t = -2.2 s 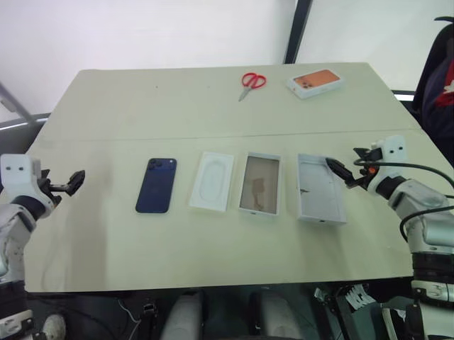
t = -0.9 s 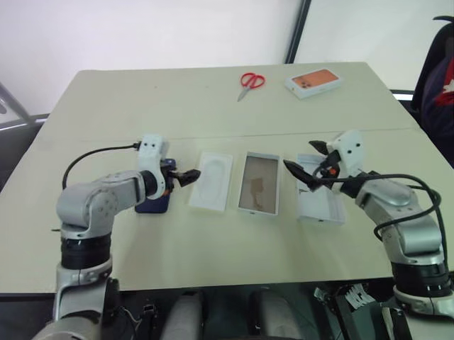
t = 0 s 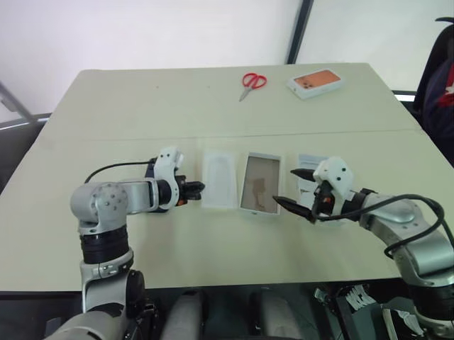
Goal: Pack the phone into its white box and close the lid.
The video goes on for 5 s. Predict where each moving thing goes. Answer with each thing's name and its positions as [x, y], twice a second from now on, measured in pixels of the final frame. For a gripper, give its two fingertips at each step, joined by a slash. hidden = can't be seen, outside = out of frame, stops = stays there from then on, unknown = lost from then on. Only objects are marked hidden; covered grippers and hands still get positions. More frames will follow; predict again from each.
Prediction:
white insert tray: [219, 180] [247, 173] [273, 170] [265, 177] [263, 181] [263, 181] [261, 182] [261, 183] [261, 183] [259, 184] [249, 189]
white box base: [260, 185] [260, 185] [260, 185] [260, 185] [260, 185] [260, 185] [260, 185] [260, 185] [260, 185] [259, 186] [249, 191]
left gripper: [205, 186]/[201, 190] [230, 179]/[227, 185] [255, 175]/[254, 183] [250, 177]/[243, 182] [232, 176]/[211, 168] [205, 188]/[185, 170] [207, 206]/[189, 183] [205, 206]/[188, 183] [202, 205]/[185, 183] [202, 204]/[185, 182] [199, 203]/[180, 181]
right gripper: [272, 197]/[290, 171] [289, 193]/[309, 169] [304, 189]/[326, 166] [301, 185]/[323, 162] [285, 175]/[299, 160] [267, 165]/[270, 162] [262, 170]/[264, 168] [255, 186]/[258, 179] [250, 205]/[253, 192] [253, 218]/[255, 211] [247, 220]/[248, 217]

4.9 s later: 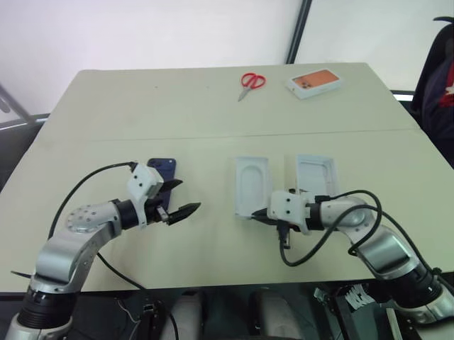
white insert tray: [253, 187] [238, 194] stops
white box base: [253, 188] [238, 196] stops
left gripper: [201, 203]/[183, 181] [184, 195]/[164, 177] [156, 173]/[132, 162] [135, 169]/[115, 175] [140, 181]/[125, 184] [157, 186]/[135, 190] [161, 186]/[141, 190] [166, 187]/[149, 190] [168, 186]/[152, 190] [162, 180]/[143, 186] [156, 178]/[143, 184]
right gripper: [250, 217]/[251, 214] [232, 218]/[235, 209] [215, 195]/[223, 165] [189, 177]/[192, 174] [180, 189]/[182, 186] [162, 197]/[164, 194] [166, 196]/[167, 193] [168, 196]/[169, 193] [167, 197]/[169, 194] [166, 199]/[167, 196] [169, 195]/[171, 193]

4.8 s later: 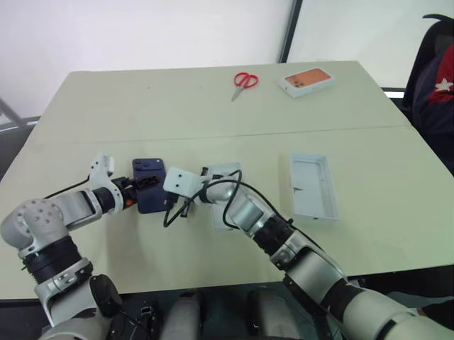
dark blue phone: [150, 186] [159, 179] [184, 174] [180, 178] [180, 178] [178, 178] [180, 180] [182, 179] [179, 176] [176, 179] [174, 181]
left gripper: [159, 179]/[140, 186] [151, 176]/[147, 182] [182, 152]/[173, 161] [171, 156]/[163, 164] [164, 175]/[157, 181] [175, 180]/[163, 185] [180, 181]/[167, 186] [181, 177]/[169, 184] [184, 174]/[171, 181] [178, 176]/[166, 182] [168, 177]/[159, 183]
right gripper: [166, 199]/[167, 196] [174, 190]/[175, 187] [219, 178]/[220, 175] [227, 173]/[228, 171] [199, 183]/[200, 181] [190, 190]/[192, 187] [190, 191]/[191, 188] [192, 190]/[194, 187] [190, 191]/[191, 189] [188, 193]/[189, 190] [186, 194]/[187, 191]

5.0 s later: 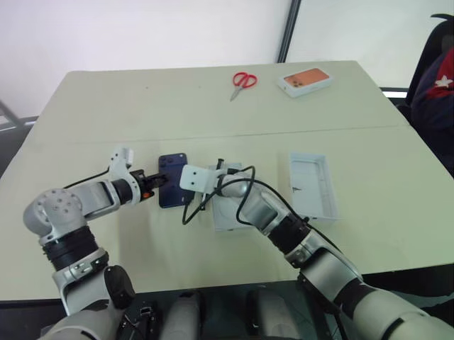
dark blue phone: [174, 181] [174, 180] [174, 179] [173, 178] [173, 176] [174, 170] [216, 173] [234, 192] [237, 195] stops
left gripper: [168, 177]/[159, 183] [174, 177]/[161, 183] [180, 176]/[164, 183] [183, 176]/[167, 183] [176, 180]/[169, 185] [173, 176]/[170, 181] [213, 179]/[209, 184] [233, 196]/[229, 201] [237, 198]/[231, 204] [242, 191]/[228, 200] [228, 189]/[217, 196]
right gripper: [186, 194]/[187, 191] [187, 194]/[188, 191] [187, 193]/[189, 191] [186, 194]/[188, 191] [185, 195]/[187, 192] [187, 190]/[188, 187] [235, 181]/[236, 178] [257, 188]/[257, 186] [268, 197]/[269, 195] [270, 197]/[271, 195] [270, 193]/[271, 191]

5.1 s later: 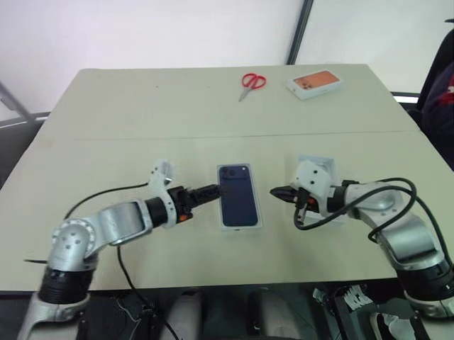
dark blue phone: [238, 195] [238, 195] [244, 195] [260, 190] [272, 189] stops
white box base: [238, 197] [238, 197] [244, 196] [261, 192] [273, 190] stops
white box lid with blue phone picture: [320, 188] [320, 188] [320, 188] [324, 190] [329, 191] [328, 189] [327, 189] [330, 184] [311, 168] [249, 154] [243, 187]
left gripper: [224, 188]/[215, 195] [190, 198]/[188, 200] [221, 205]/[220, 207] [242, 199]/[240, 202] [254, 196]/[253, 199] [249, 193]/[248, 195] [223, 196]/[222, 198] [222, 199]/[220, 202] [218, 196]/[217, 198] [206, 184]/[205, 186] [209, 179]/[207, 181]
right gripper: [270, 192]/[271, 190] [270, 184]/[271, 182] [264, 194]/[265, 191] [277, 196]/[279, 193] [289, 196]/[290, 193] [294, 192]/[296, 186] [296, 187]/[303, 181] [300, 182]/[306, 177] [290, 167]/[292, 164] [238, 147]/[245, 151] [234, 169]/[245, 175]

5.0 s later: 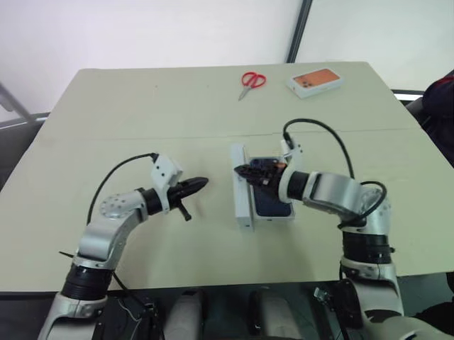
white box lid with blue phone picture: [243, 187] [258, 187] [261, 194] [263, 195] [262, 193] [270, 185] [271, 184] [274, 184] [275, 186] [278, 188] [277, 190]
left gripper: [209, 179]/[207, 181] [249, 186]/[248, 189] [232, 169]/[231, 172] [222, 197]/[221, 199] [239, 191]/[238, 194] [249, 178]/[248, 181] [249, 178]/[248, 181] [252, 176]/[250, 178] [250, 164]/[249, 167] [263, 162]/[261, 164] [269, 176]/[267, 178]
right gripper: [234, 169]/[245, 175] [262, 150]/[272, 156] [294, 166]/[306, 147] [284, 174]/[287, 172] [283, 188]/[285, 185] [292, 188]/[293, 186] [289, 188]/[291, 186] [292, 190]/[293, 187] [298, 181]/[300, 179] [288, 204]/[289, 202] [290, 215]/[292, 212]

